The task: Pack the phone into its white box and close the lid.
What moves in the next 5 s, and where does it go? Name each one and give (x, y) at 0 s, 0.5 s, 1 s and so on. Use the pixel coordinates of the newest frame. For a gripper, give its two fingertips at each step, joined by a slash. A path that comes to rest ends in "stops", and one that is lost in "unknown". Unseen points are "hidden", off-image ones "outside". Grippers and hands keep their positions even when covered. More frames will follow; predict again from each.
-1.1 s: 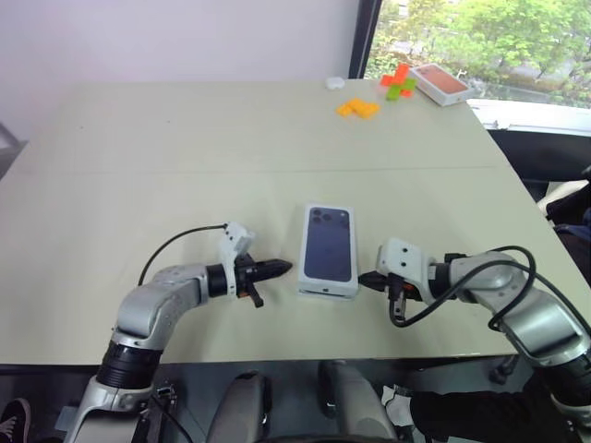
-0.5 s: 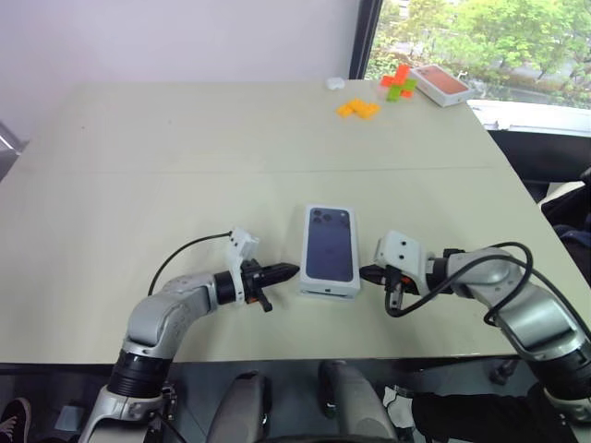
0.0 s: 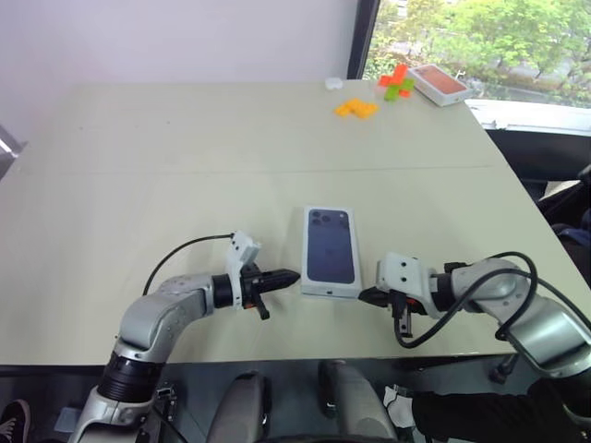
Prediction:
left gripper: (301, 275)/(298, 278) (303, 281)/(300, 284) (288, 252)/(285, 255) (305, 252)/(302, 255) (301, 246)/(299, 249) (299, 246)/(297, 248) (299, 251)/(296, 254) (299, 244)/(296, 247) (299, 241)/(296, 244) (300, 241)/(297, 244) (301, 246)/(298, 249)
right gripper: (357, 295)/(360, 298) (360, 294)/(362, 297) (367, 246)/(368, 248) (358, 246)/(360, 248) (353, 232)/(355, 235) (353, 236)/(355, 240) (352, 237)/(354, 241) (351, 233)/(353, 237) (351, 231)/(353, 235) (352, 231)/(354, 235) (354, 236)/(356, 240)

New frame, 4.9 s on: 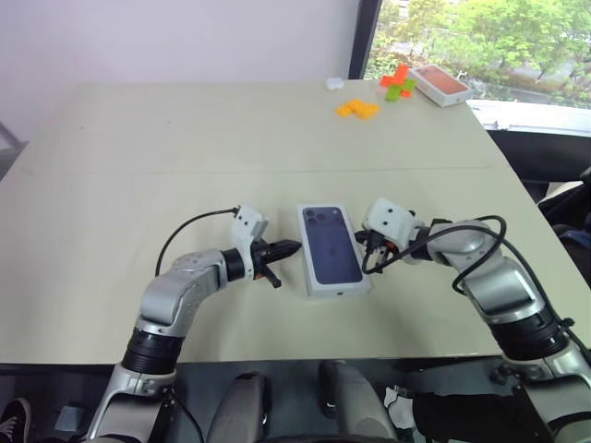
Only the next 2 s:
left gripper: (302, 244)/(299, 247) (297, 254)/(295, 258) (305, 215)/(302, 219) (308, 217)/(305, 222) (305, 249)/(303, 252)
right gripper: (355, 234)/(356, 238) (350, 242)/(352, 246) (352, 211)/(353, 215) (339, 216)/(342, 220) (340, 258)/(343, 262)

